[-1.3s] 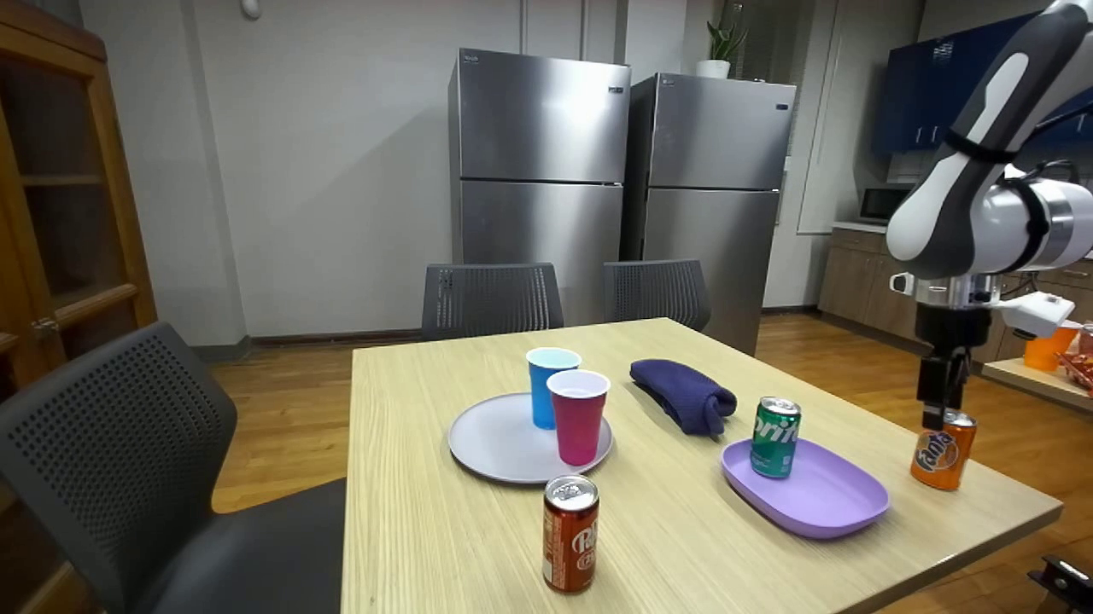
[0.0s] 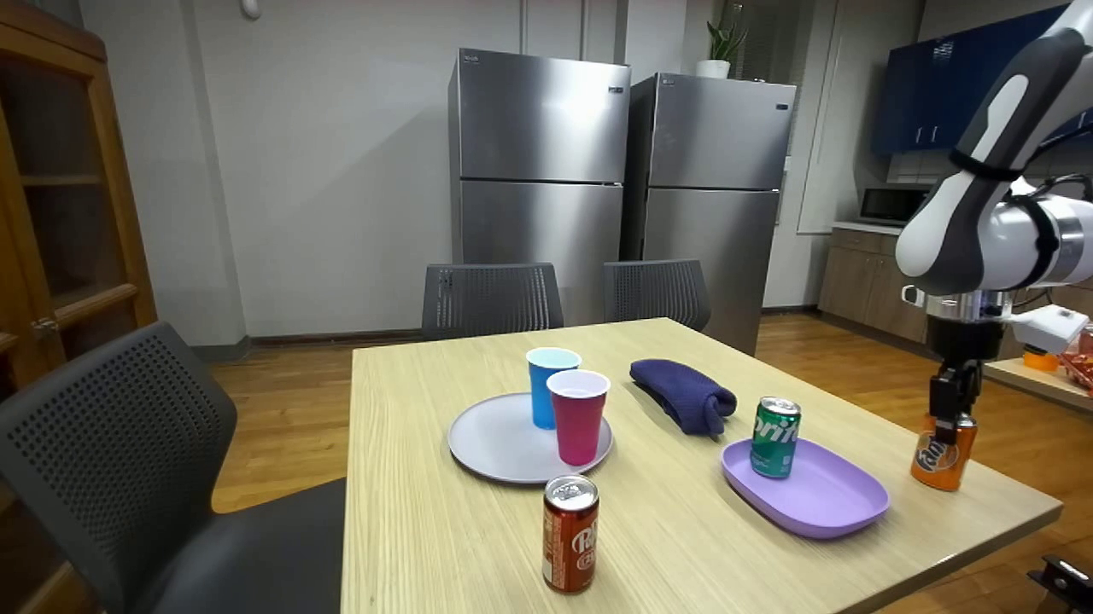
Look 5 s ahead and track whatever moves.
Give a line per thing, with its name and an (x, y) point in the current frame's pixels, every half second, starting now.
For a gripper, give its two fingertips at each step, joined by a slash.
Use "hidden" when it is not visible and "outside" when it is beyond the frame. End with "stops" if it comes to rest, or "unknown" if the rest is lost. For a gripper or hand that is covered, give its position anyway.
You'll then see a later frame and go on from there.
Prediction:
orange Fanta can: (943, 450) (908, 432) (874, 413) (850, 407) (848, 426) (848, 441) (850, 451) (851, 460) stops
gripper: (959, 428)/(948, 442) (928, 405)/(914, 417) (884, 381)/(872, 392) (864, 385)/(856, 397) (862, 404)/(859, 418) (862, 417)/(862, 434) (862, 425)/(862, 443) (863, 439)/(861, 459) (864, 404)/(861, 431) (863, 364)/(856, 386) (842, 351)/(828, 371)

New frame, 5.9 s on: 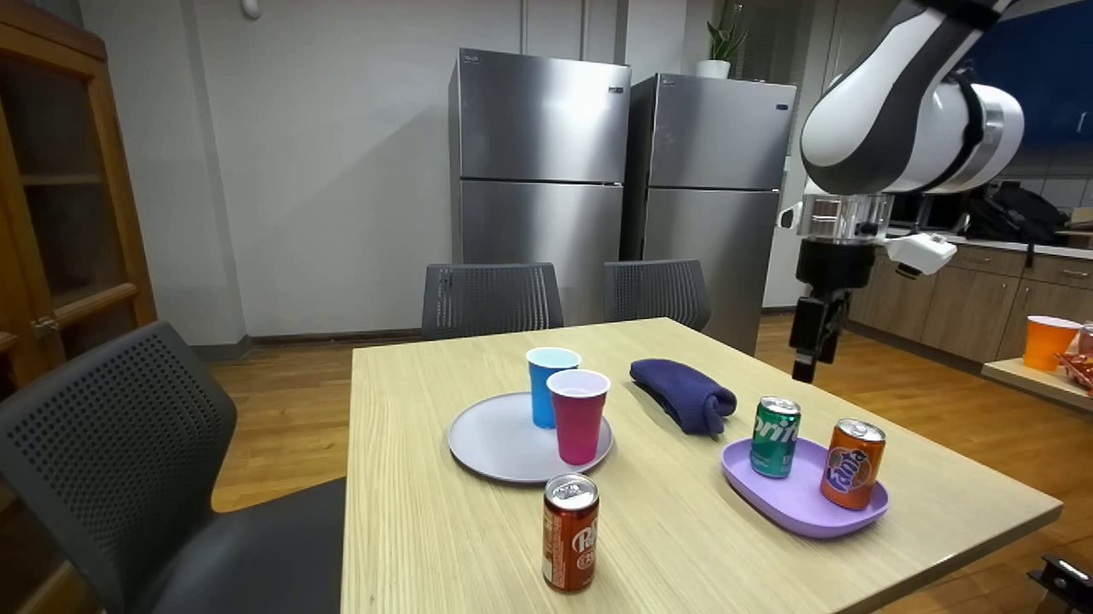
dark red Dr Pepper can: (570, 532) (570, 532) (570, 532) (570, 532) (570, 532) (570, 532) (570, 532) (569, 532) (568, 532) (570, 529) (617, 479)
gripper: (823, 362)/(805, 380) (769, 371)/(738, 387) (725, 389)/(676, 407) (689, 402)/(627, 417) (655, 425)/(586, 441) (626, 451)/(554, 473) (611, 465)/(537, 485) (610, 485)/(535, 505) (601, 500)/(542, 517) (596, 500)/(546, 515) (644, 451)/(595, 462)

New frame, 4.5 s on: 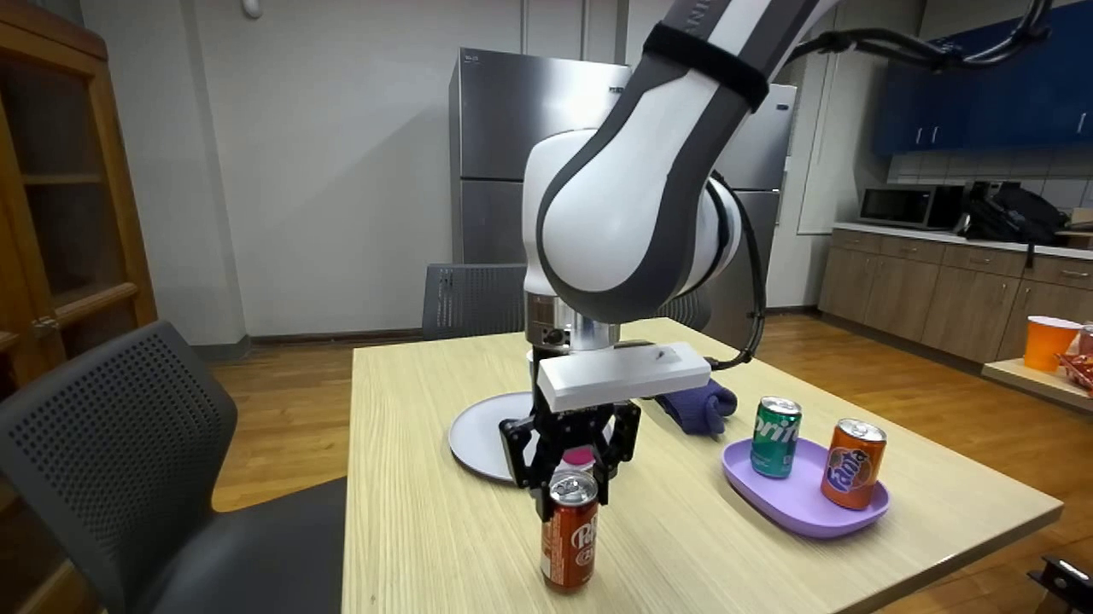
dark red Dr Pepper can: (570, 529) (622, 477) (705, 438) (737, 443) (768, 447) (791, 457) (803, 470) stops
gripper: (597, 498)/(547, 513) (649, 447)/(600, 458) (730, 416)/(682, 419) (795, 417)/(745, 415) (809, 426)/(758, 421) (819, 444)/(768, 437) (838, 452)/(780, 443) (852, 427)/(773, 415) (860, 394)/(783, 394) (858, 358)/(786, 362) (867, 341)/(798, 345)

